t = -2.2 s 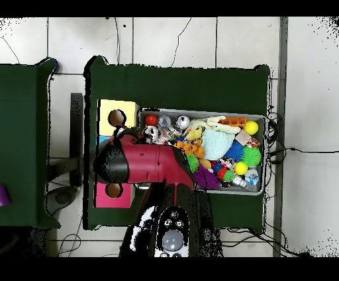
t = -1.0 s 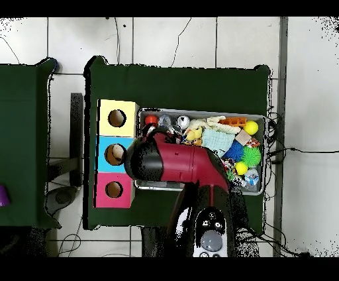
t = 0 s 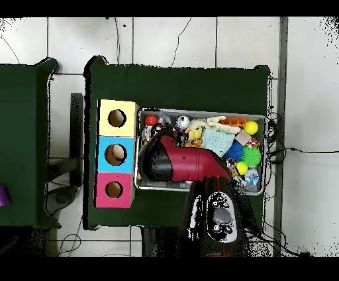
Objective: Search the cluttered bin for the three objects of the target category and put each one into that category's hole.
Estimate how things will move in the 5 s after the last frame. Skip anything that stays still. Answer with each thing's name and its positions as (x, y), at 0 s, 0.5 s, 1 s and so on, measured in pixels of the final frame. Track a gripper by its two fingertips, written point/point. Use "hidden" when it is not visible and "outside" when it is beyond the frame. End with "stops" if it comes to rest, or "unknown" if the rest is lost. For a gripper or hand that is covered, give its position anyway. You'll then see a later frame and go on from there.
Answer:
gripper: (172, 124)/(172, 124) (163, 122)/(173, 126) (162, 120)/(172, 124) (160, 122)/(170, 125) (158, 129)/(168, 133) (165, 133)/(174, 138) (174, 133)/(182, 138) (179, 136)/(187, 142) (180, 133)/(188, 138) (173, 131)/(181, 136) (167, 130)/(176, 136)

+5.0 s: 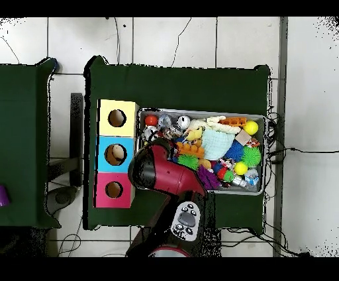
gripper: (167, 130)/(176, 136) (170, 132)/(179, 138) (172, 135)/(180, 141) (165, 133)/(173, 140) (160, 132)/(168, 139) (161, 131)/(169, 137) (164, 131)/(171, 137) (163, 131)/(171, 137) (164, 131)/(172, 137) (169, 131)/(176, 137) (168, 131)/(175, 137)

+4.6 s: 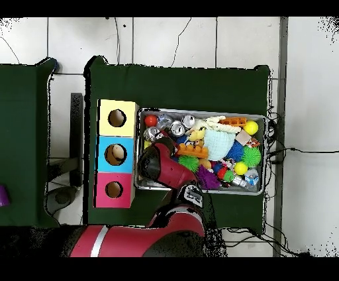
silver can: (153, 134) (152, 134) (150, 138) (148, 141) (148, 141) (148, 142) (148, 142) (147, 143) (146, 145) stops
gripper: (169, 130)/(176, 136) (167, 131)/(174, 137) (160, 136)/(168, 142) (158, 135)/(165, 142) (156, 135)/(164, 141) (160, 139)/(160, 139) (160, 139)/(160, 139) (153, 141)/(153, 141) (140, 157)/(140, 157) (143, 159)/(143, 159) (148, 152)/(157, 160)

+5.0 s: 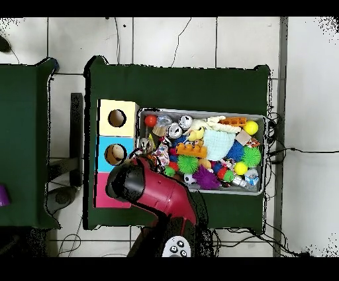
purple cup: (3, 196) (3, 196) (3, 196) (3, 196) (3, 196) (3, 196) (3, 196) (3, 196) (3, 194) (1, 188) hidden
gripper: (148, 152)/(156, 160) (160, 143)/(168, 151) (167, 137)/(175, 144) (161, 137)/(169, 144) (157, 138)/(165, 144) (154, 137)/(162, 144) (155, 138)/(163, 144) (158, 141)/(166, 148) (160, 145)/(168, 152) (161, 150)/(169, 156) (165, 152)/(173, 158)

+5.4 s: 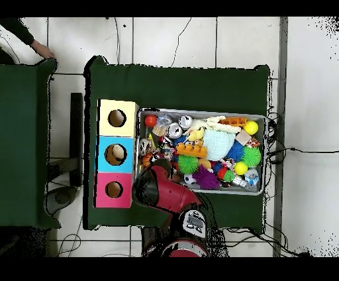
patterned cloth: (163, 154) (163, 156) (161, 156) (159, 155) (156, 154) (154, 155) (153, 155) (146, 157) (137, 156) (138, 144) (139, 128)
silver can: (146, 146) (146, 146) (146, 146) (146, 146) (146, 145) (147, 139) stops
gripper: (166, 151)/(174, 157) (167, 152)/(171, 155) (167, 151)/(167, 151) (161, 150)/(161, 150) (157, 154)/(157, 154) (154, 151)/(154, 151) (154, 150)/(154, 150) (147, 155)/(147, 155) (140, 152)/(140, 152) (140, 138)/(140, 138) (142, 123)/(142, 123)

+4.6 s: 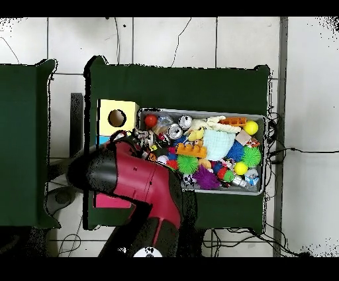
patterned cloth: (138, 143) (139, 126) (137, 119) (135, 113) (128, 113) (130, 115) (133, 115) (133, 113) (132, 109) (125, 109) (119, 112)
gripper: (140, 138)/(140, 138) (142, 123)/(142, 123) (139, 116)/(139, 116) (137, 111)/(137, 111) (130, 111)/(130, 111) (131, 113)/(131, 113) (135, 113)/(135, 113) (136, 110)/(136, 110) (133, 106)/(133, 106) (126, 106)/(126, 106) (121, 110)/(121, 110)

